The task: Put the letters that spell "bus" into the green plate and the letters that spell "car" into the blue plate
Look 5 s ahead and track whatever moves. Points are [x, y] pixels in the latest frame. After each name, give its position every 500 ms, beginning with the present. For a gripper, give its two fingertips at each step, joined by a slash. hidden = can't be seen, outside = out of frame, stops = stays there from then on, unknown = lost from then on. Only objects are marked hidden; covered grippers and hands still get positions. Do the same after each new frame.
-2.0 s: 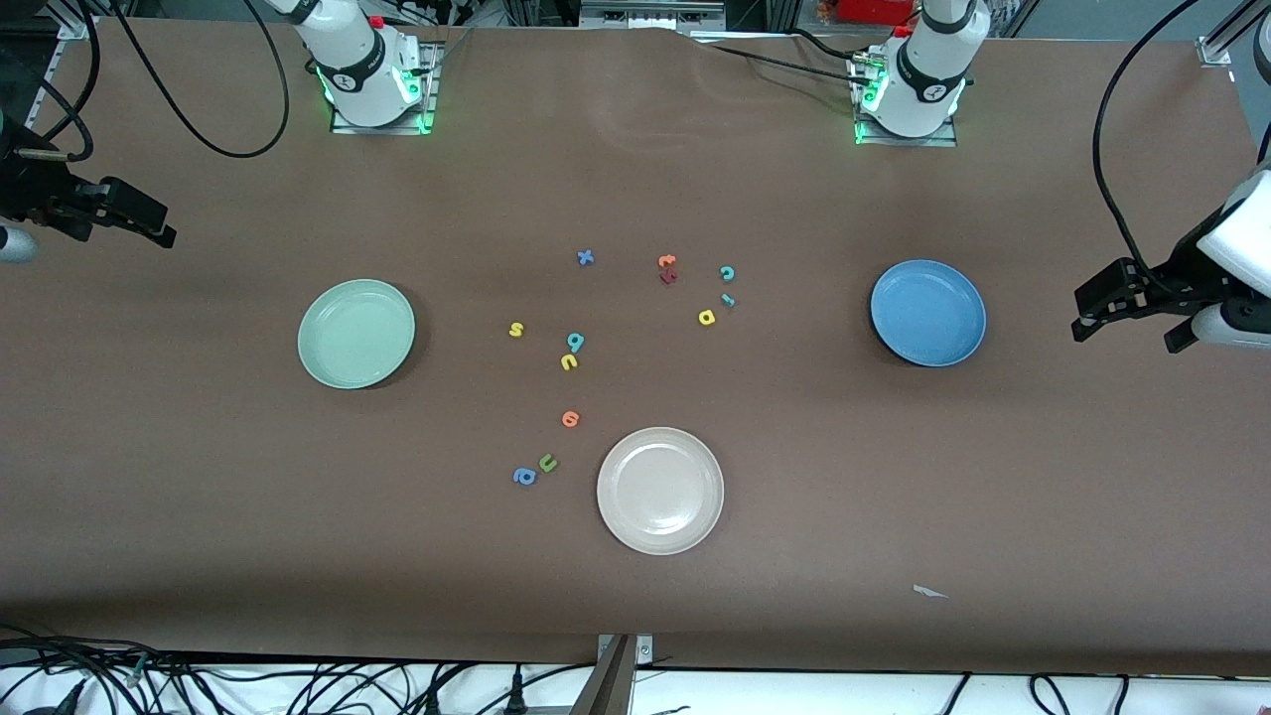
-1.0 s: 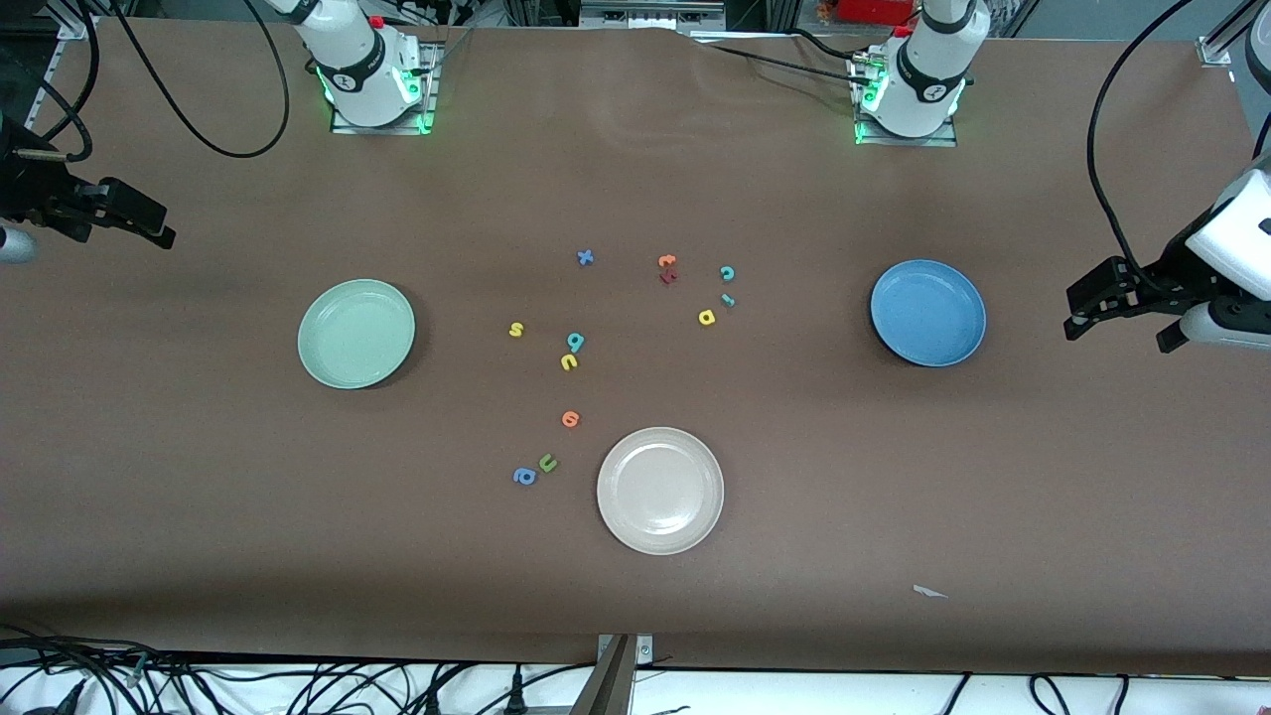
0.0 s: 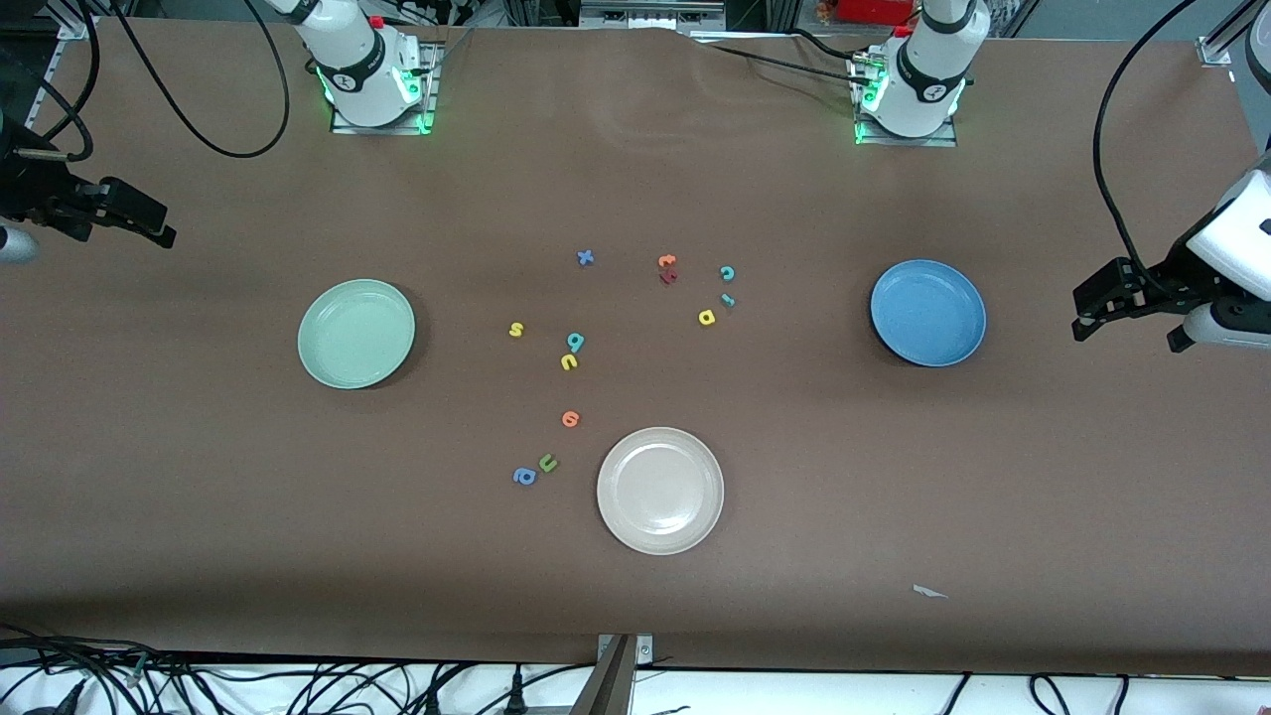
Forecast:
robot's left gripper: [1078, 333]/[1167, 344] [1082, 332]/[1171, 342] [1097, 328]/[1186, 336] [1088, 324]/[1177, 333] [1078, 323]/[1167, 333] [1124, 328]/[1212, 332] [1168, 330]/[1256, 329] [1147, 341]/[1232, 340] [1109, 318]/[1192, 322] [1138, 303]/[1221, 302] [1184, 298]/[1268, 290]

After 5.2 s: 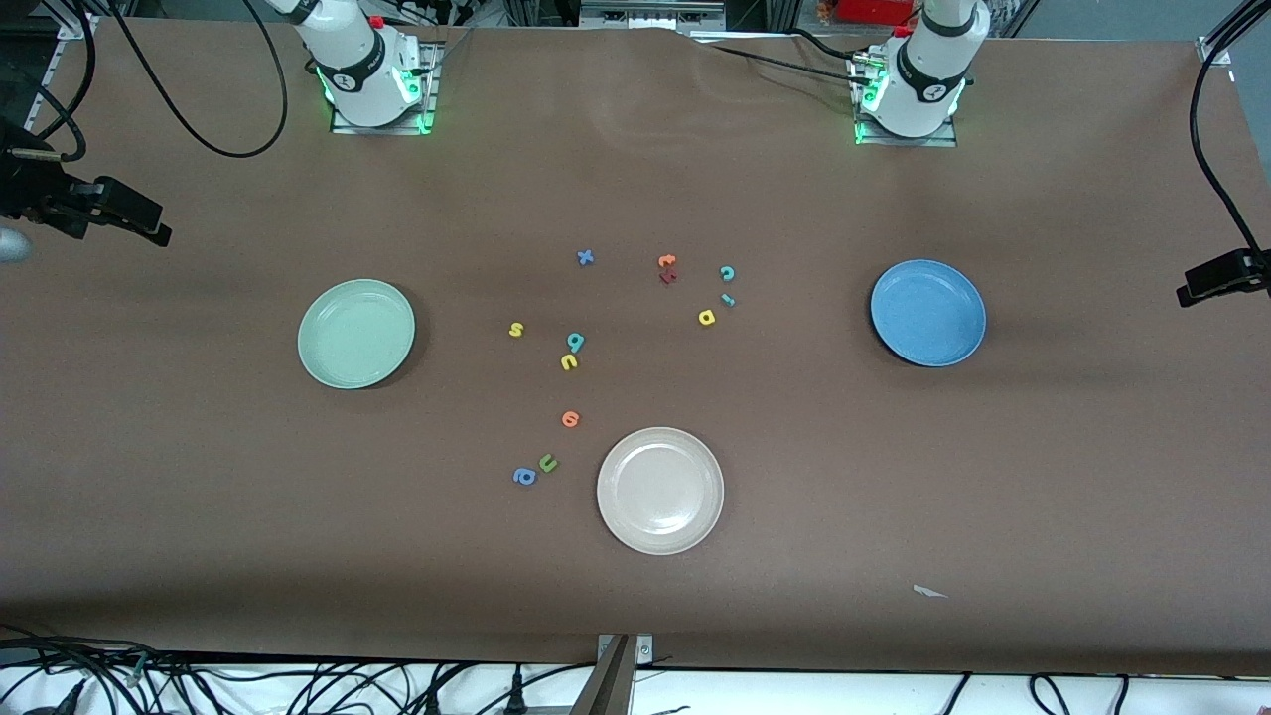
robot's left gripper: [1183, 297]/[1267, 290] [1179, 298]/[1262, 291] [1173, 299]/[1255, 292] [1169, 301]/[1250, 294] [1130, 308]/[1206, 300] [986, 325]/[1052, 315] [830, 322]/[885, 310] [770, 287]/[816, 276] [716, 274]/[755, 263] stops
robot's right gripper: [88, 232]/[165, 240] [88, 232]/[165, 240] [88, 232]/[165, 240] [135, 248]/[210, 253] [301, 311]/[367, 314] [398, 318]/[454, 333] [443, 325]/[491, 340] [482, 325]/[512, 335] [495, 330]/[522, 340] [498, 328]/[526, 337] [508, 329]/[522, 334]

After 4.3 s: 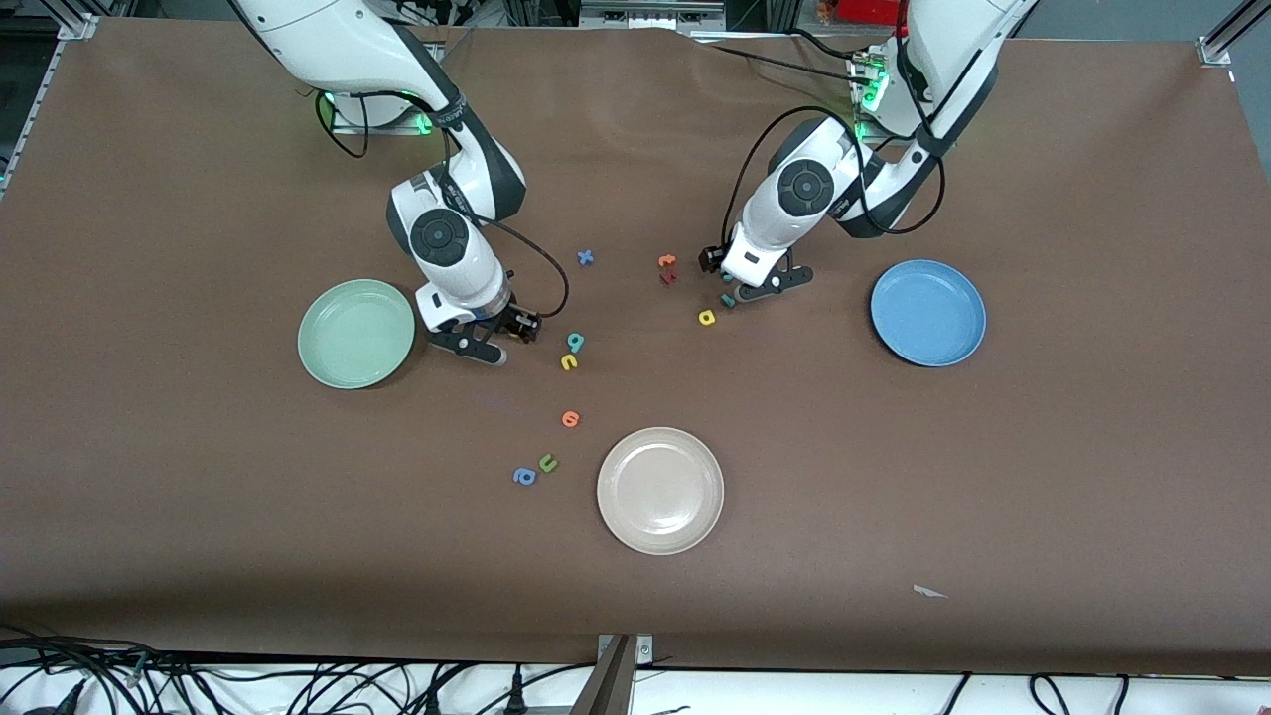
yellow letter s: hidden hidden hidden [475, 332] hidden hidden hidden hidden [357, 326] stops
robot's left gripper: [711, 268]/[748, 257] [721, 275]/[755, 264] [721, 277]/[754, 266] [713, 276]/[744, 265] [714, 275]/[742, 265] [716, 274]/[739, 267] [721, 276]/[732, 272] [759, 301]/[772, 297] [915, 332]/[928, 330] [977, 314]/[990, 313] [959, 309]/[972, 308]
robot's right gripper: [497, 330]/[525, 339] [502, 327]/[527, 335] [510, 330]/[521, 334] [446, 329]/[459, 332] [362, 329]/[374, 330] [349, 325]/[364, 326] [348, 324]/[396, 332] [437, 323]/[484, 338] [504, 355]/[549, 357] [549, 361]/[583, 359] [555, 362]/[577, 361]

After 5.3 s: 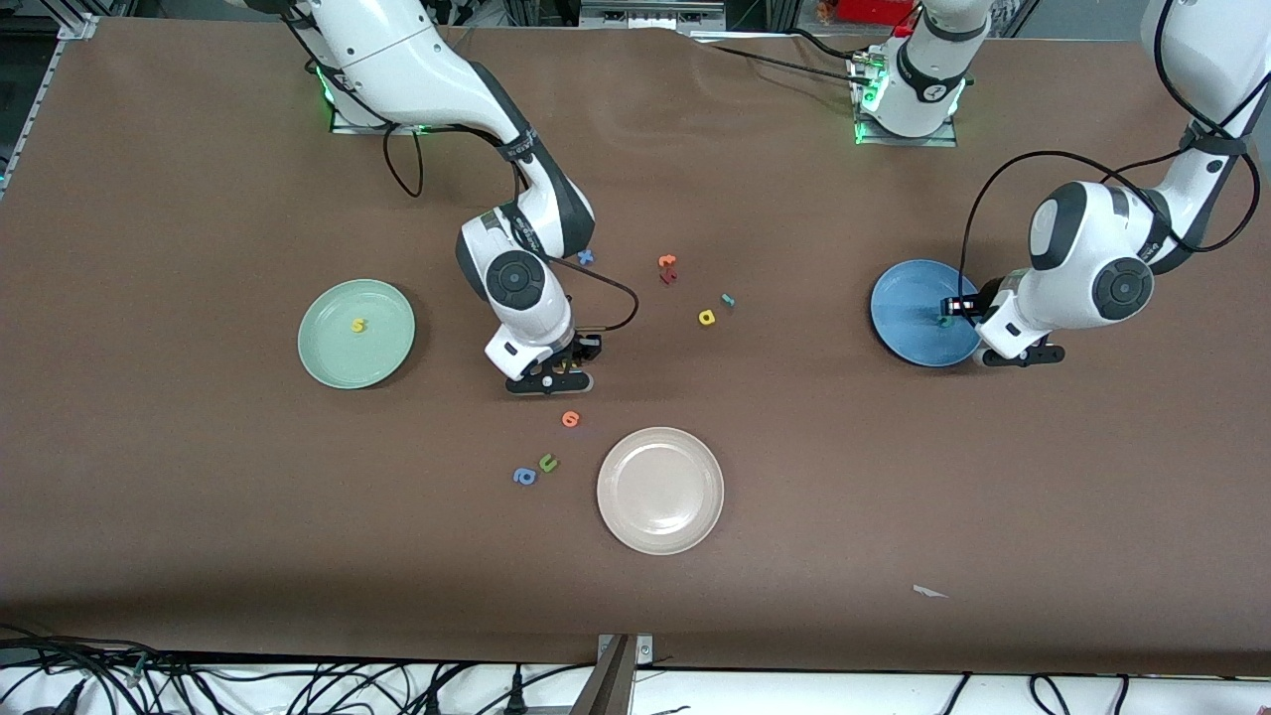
robot's left gripper: [945, 309]/[968, 307] [931, 326]/[981, 320] [862, 324]/[912, 311] [794, 302]/[845, 288] [765, 302]/[814, 285] [728, 292]/[766, 277] [735, 304]/[762, 281] [725, 308]/[750, 282] [715, 303]/[736, 280] stops
robot's right gripper: [556, 363]/[577, 362] [556, 368]/[570, 367] [462, 360]/[478, 360] [361, 328]/[376, 327] [360, 319]/[383, 317] [373, 321]/[427, 322] [485, 318]/[525, 334] [543, 336]/[566, 348] [563, 336]/[586, 348] stops

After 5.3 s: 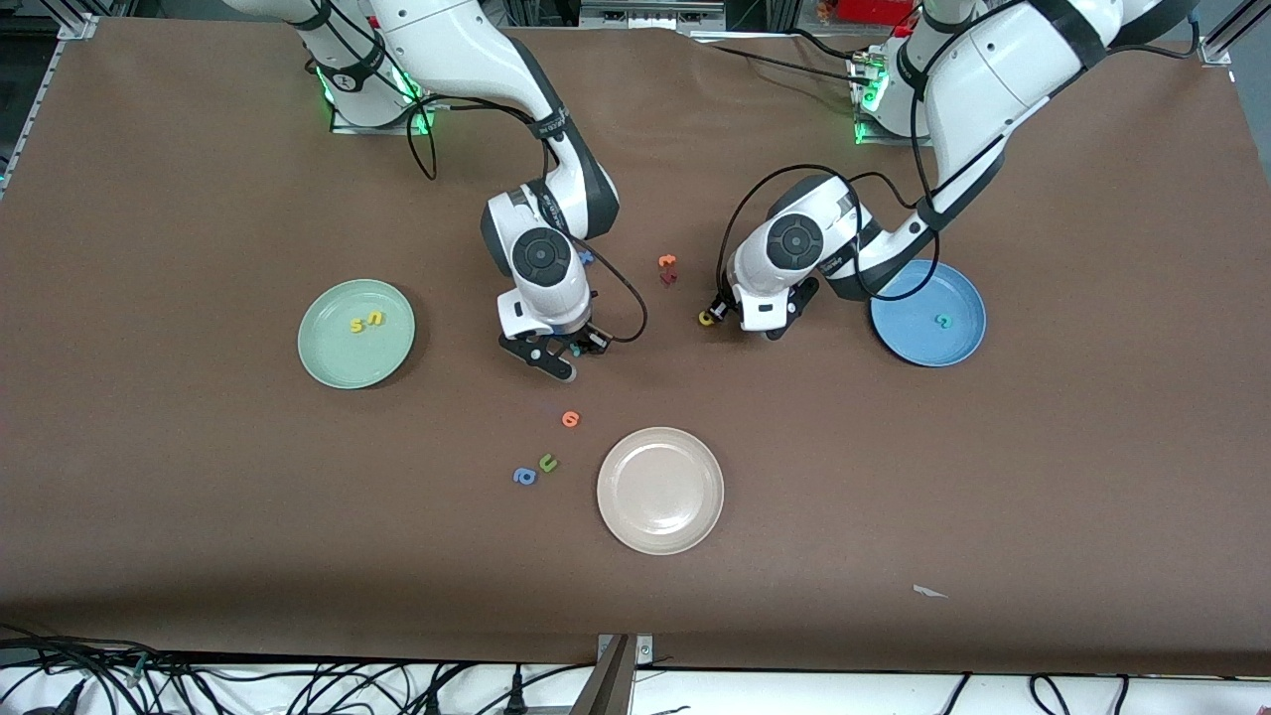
teal letter b: [576, 342] [562, 350] [530, 357] hidden hidden hidden hidden hidden hidden [340, 342] [340, 342]
robot's left gripper: [716, 306]/[731, 287] [721, 302]/[729, 292] [729, 317]/[734, 312] [825, 330]/[832, 326] [923, 305]/[930, 302] [926, 289]/[938, 286] [902, 302]/[946, 287] [777, 310]/[825, 293] [718, 327]/[765, 308] [695, 326]/[739, 305] [680, 323]/[721, 303]
robot's right gripper: [570, 342]/[582, 348] [565, 343]/[577, 350] [475, 344]/[491, 349] [364, 354]/[381, 354] [322, 332]/[338, 331] [315, 333]/[358, 330] [313, 345]/[367, 339] [312, 349]/[367, 342] [311, 348]/[367, 342] [273, 357]/[336, 350] [161, 320]/[232, 320]

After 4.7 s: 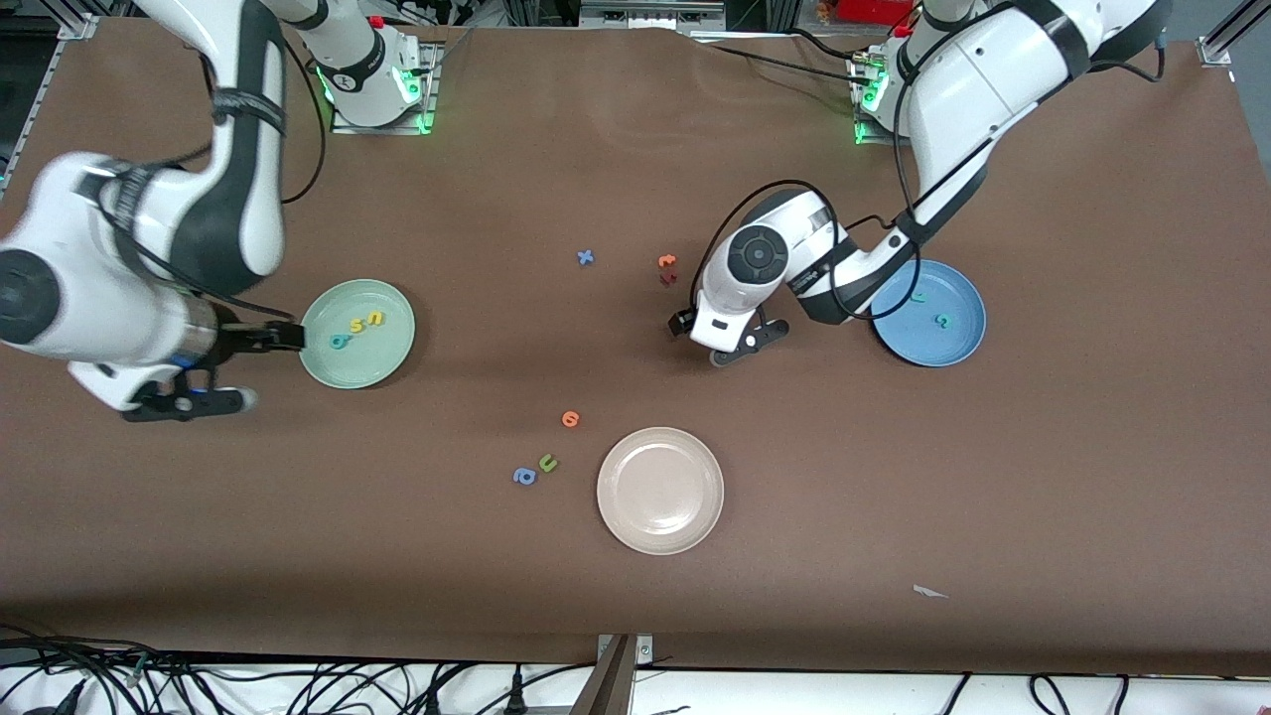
robot's left gripper: [684, 326]/[727, 306] [681, 323]/[721, 304] [689, 324]/[712, 312] [697, 322]/[711, 314] [710, 335]/[724, 327] [795, 317]/[810, 309] [918, 303]/[935, 298] [908, 309]/[922, 303] [901, 316]/[931, 302] [955, 363]/[1002, 333] [1049, 390]/[1104, 357]
robot's right gripper: [228, 348]/[295, 343] [137, 300]/[212, 300] [143, 286]/[221, 283] [133, 276]/[212, 273] [141, 249]/[219, 248] [99, 234]/[183, 235] [87, 233]/[170, 236] [95, 235]/[173, 238] [80, 238]/[158, 244] stops

